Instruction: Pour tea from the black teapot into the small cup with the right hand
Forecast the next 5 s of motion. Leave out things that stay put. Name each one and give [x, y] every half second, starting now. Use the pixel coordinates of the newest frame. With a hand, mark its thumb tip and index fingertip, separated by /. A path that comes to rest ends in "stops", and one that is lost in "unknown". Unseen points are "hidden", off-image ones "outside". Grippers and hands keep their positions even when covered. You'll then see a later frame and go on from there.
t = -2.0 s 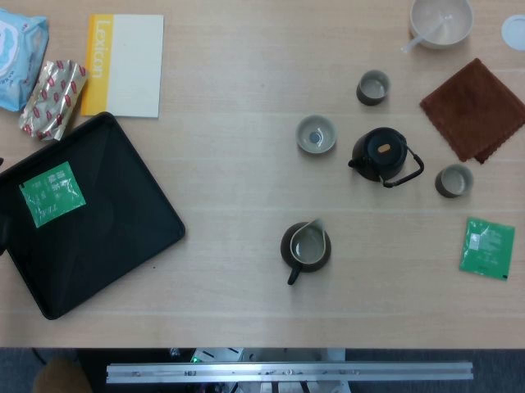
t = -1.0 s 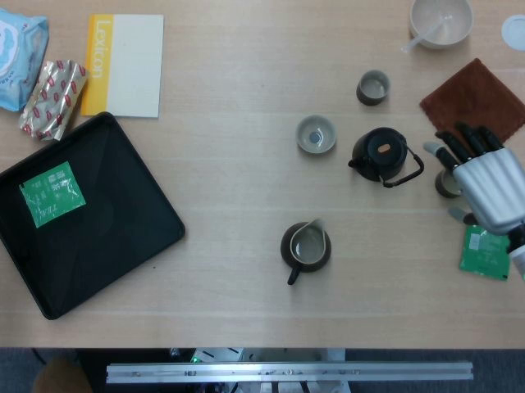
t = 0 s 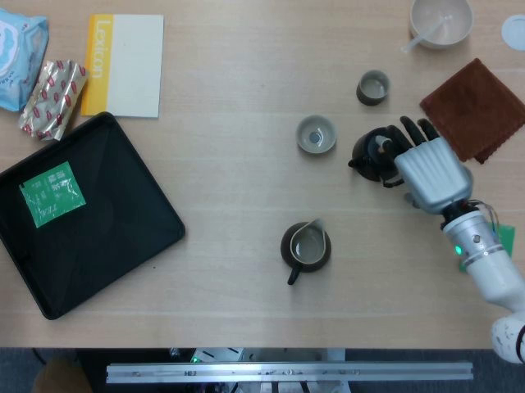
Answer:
black teapot: [381, 155] [378, 151] [377, 150] stops
right robot hand: [406, 196]/[377, 139] [396, 181]/[370, 131] [384, 161]/[363, 113] [376, 151]/[355, 105] [374, 154]/[356, 117] [378, 157]/[362, 118] [382, 156]/[365, 116] [384, 157]/[367, 117] [383, 158]/[366, 118] [380, 156]/[369, 117] [365, 159]/[371, 118]

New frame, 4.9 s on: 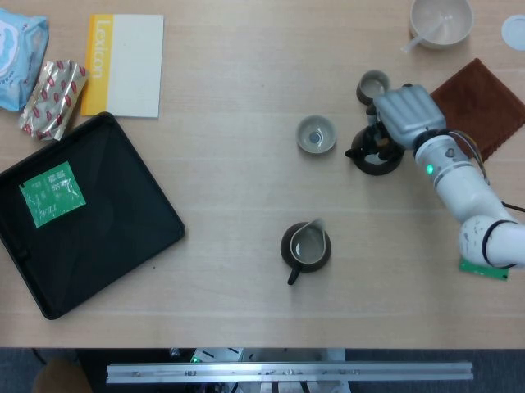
black teapot: [377, 147] [366, 145] [366, 141] [371, 136] [375, 136] [382, 130] [399, 121] [396, 115] [373, 107] [358, 103] [353, 103]
right robot hand: [366, 159]/[371, 119] [361, 158]/[373, 118] [359, 154]/[374, 115] [358, 150]/[375, 111] [353, 147]/[378, 110] [369, 136]/[381, 105] [388, 123]/[396, 96] [380, 115]/[388, 89] [353, 112]/[359, 85] [336, 113]/[339, 86] [328, 119]/[330, 93]

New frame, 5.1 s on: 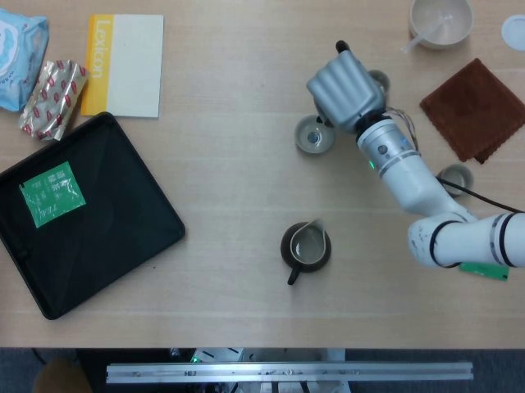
black teapot: [353, 102] [355, 99] [357, 97] [360, 95] [356, 99] [349, 109] [357, 137] [377, 170] [380, 183] [380, 185] [381, 188]
right robot hand: [326, 121]/[327, 95] [324, 124]/[323, 100] [324, 124]/[322, 101] [324, 124]/[322, 100] [325, 126]/[324, 100] [323, 129]/[328, 101] [340, 150]/[347, 122] [361, 184]/[367, 155] [364, 198]/[368, 170] [365, 201]/[365, 167] [369, 204]/[363, 160]

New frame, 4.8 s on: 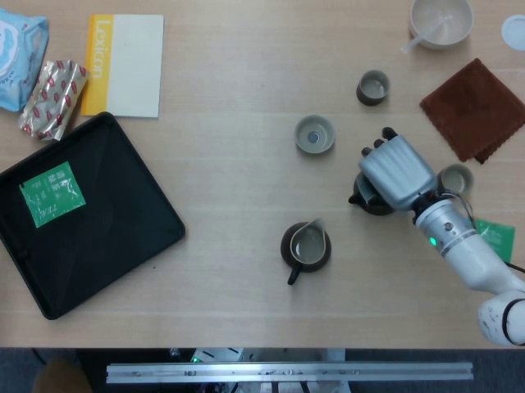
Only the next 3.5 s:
right robot hand: [367, 203]/[363, 162] [370, 206]/[362, 158] [369, 209]/[360, 157] [356, 213]/[356, 158] [383, 185]/[371, 130] [455, 163]/[444, 126] outside outside

